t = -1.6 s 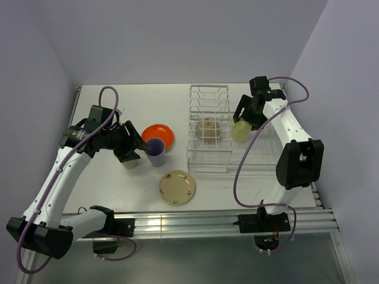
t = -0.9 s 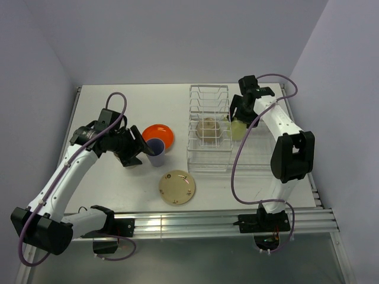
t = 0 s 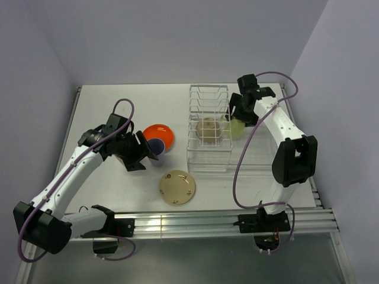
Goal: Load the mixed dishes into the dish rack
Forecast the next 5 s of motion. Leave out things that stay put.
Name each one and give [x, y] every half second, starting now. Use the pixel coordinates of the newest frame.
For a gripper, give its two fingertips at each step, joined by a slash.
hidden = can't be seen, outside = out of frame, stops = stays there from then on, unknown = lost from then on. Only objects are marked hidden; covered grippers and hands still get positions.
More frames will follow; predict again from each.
light green mug: [234, 128] [234, 130] [233, 132] [234, 135] [236, 136] stops
lavender cup: [155, 152] [155, 152] [155, 152] [155, 152] [156, 152] [154, 149] [153, 148] [153, 148] [154, 139] [161, 120] [175, 96]
robot's left gripper: [145, 167]/[157, 158] [147, 166]/[159, 157] [147, 166]/[159, 157] [148, 166]/[160, 157] [145, 164]/[157, 156] [146, 159]/[158, 151] [143, 156]/[153, 147] [142, 153]/[150, 147] [150, 148]/[150, 148] [135, 115]/[135, 115] [162, 104]/[162, 104]
robot's right gripper: [229, 120]/[246, 125] [229, 123]/[246, 129] [229, 124]/[246, 130] [231, 123]/[248, 129] [246, 118]/[264, 126] [245, 121]/[263, 129] [244, 121]/[262, 130] [246, 121]/[264, 130] [247, 119]/[265, 129] [241, 107]/[258, 116] [217, 95]/[224, 103]

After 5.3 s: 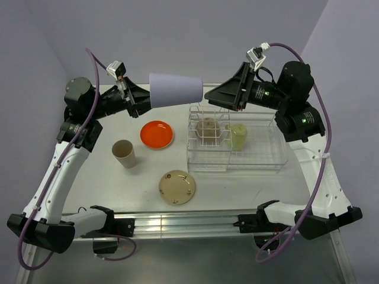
lavender cup: [175, 91] [171, 89] [179, 98] [180, 101] [183, 101] [213, 96] [258, 104] [268, 121] [268, 124] [262, 124] [258, 126]
robot's left gripper: [164, 98]/[164, 98] [164, 99]/[164, 99] [171, 106]/[171, 106] [173, 109]/[173, 109] [178, 125]/[171, 106] [172, 123]/[165, 105] [159, 124]/[162, 106] [141, 133]/[152, 117] [117, 156]/[134, 144] [114, 158]/[132, 147] [116, 159]/[135, 149]
robot's right gripper: [206, 95]/[209, 100] [198, 90]/[198, 94] [183, 96]/[184, 100] [184, 99]/[185, 103] [187, 100]/[188, 102] [213, 95]/[220, 100] [257, 101]/[273, 112] [261, 117]/[278, 127] [262, 120]/[277, 128] [256, 119]/[270, 127] [252, 120]/[268, 128]

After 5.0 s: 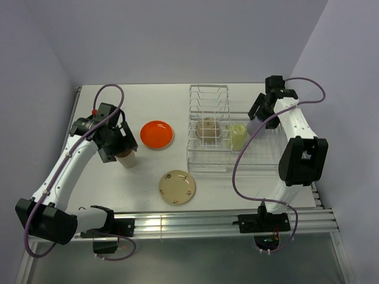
beige cup: [124, 154] [124, 154] [124, 154] [124, 149] [124, 124] [146, 118] [167, 112] [170, 108] [169, 109] [190, 105] [238, 104]
robot's left gripper: [116, 159]/[135, 150] [120, 153]/[139, 144] [123, 149]/[141, 142] [132, 152]/[135, 152] [134, 121]/[134, 120] [155, 112]/[156, 111] [161, 104]/[161, 104] [163, 101]/[162, 100] [163, 103]/[162, 102] [159, 110]/[153, 94] [135, 131]/[144, 115]
robot's right gripper: [253, 120]/[268, 128] [252, 119]/[267, 128] [253, 113]/[269, 122] [255, 99]/[271, 110] [241, 92]/[258, 101] [201, 98]/[207, 107] [183, 103]/[190, 110] [179, 105]/[186, 110] [178, 103]/[178, 110] [197, 101]/[200, 106] [245, 91]/[256, 99]

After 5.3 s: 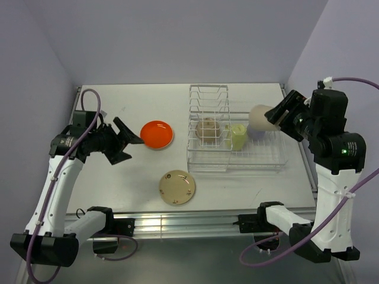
beige cup: [265, 118] [265, 143] [264, 150] [263, 149] stops
beige patterned plate: [177, 187] [177, 187] [177, 187] [177, 187] [177, 187] [177, 187] [174, 188] [171, 185] [157, 154] [155, 136] [163, 129]
robot's left gripper: [131, 156]/[143, 141] [137, 179]/[152, 168] [138, 187]/[153, 177] [144, 186]/[158, 178] [151, 187]/[165, 180] [158, 190]/[168, 185] [168, 190]/[168, 190] [156, 189]/[156, 189] [141, 156]/[141, 156] [135, 147]/[135, 147] [146, 137]/[146, 137]
robot's right gripper: [267, 114]/[283, 124] [263, 142]/[279, 152] [262, 140]/[277, 148] [261, 141]/[276, 149] [259, 141]/[274, 148] [257, 138]/[276, 147] [260, 130]/[279, 140] [255, 124]/[275, 133] [229, 112]/[249, 117] [200, 118]/[214, 121] [177, 127]/[186, 126]

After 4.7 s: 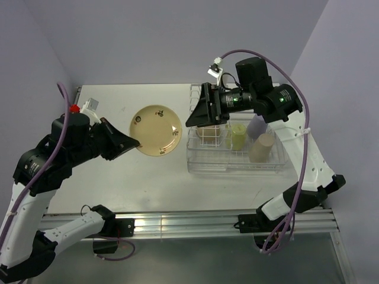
beige patterned plate: [156, 130] [166, 128] [168, 128] [173, 131] [181, 134] [206, 104] [215, 83] [215, 82] [214, 85] [212, 88] [211, 91]
robot's left gripper: [138, 141]/[138, 141] [147, 137]/[147, 137] [148, 137]/[148, 137] [152, 138]/[152, 138] [150, 135]/[164, 128] [144, 141]/[158, 132] [147, 149]/[162, 139] [146, 147]/[162, 137] [144, 146]/[159, 136] stops
robot's right gripper: [187, 124]/[198, 124] [176, 125]/[185, 125] [180, 117]/[191, 116] [177, 126]/[177, 126] [187, 127]/[188, 126] [217, 95]/[219, 93] [217, 76]/[218, 74] [219, 75]/[219, 74] [217, 78]/[218, 77] [212, 84]/[212, 82] [211, 88]/[213, 80]

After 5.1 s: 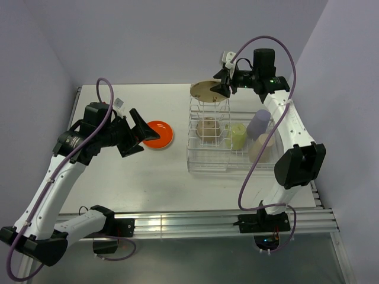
orange plate: [157, 134] [157, 134] [157, 134] [157, 134] [157, 134] [157, 134] [157, 134] [156, 134] [152, 134] [148, 128] [145, 118]
robot's left gripper: [143, 148]/[158, 136] [144, 154]/[158, 140] [146, 156]/[158, 139] [139, 147]/[149, 133] [139, 145]/[146, 138] [140, 142]/[145, 138] [141, 139]/[143, 137] [140, 139]/[142, 138] [137, 139]/[138, 138] [135, 132]/[135, 131] [128, 120]/[129, 119]
robot's right gripper: [210, 90]/[213, 78] [206, 96]/[211, 75] [206, 104]/[211, 81] [197, 92]/[209, 71] [228, 91]/[246, 75] [238, 104]/[258, 89] [234, 104]/[254, 90] [231, 107]/[250, 93] [228, 107]/[248, 95] [224, 102]/[244, 95] [215, 101]/[232, 94]

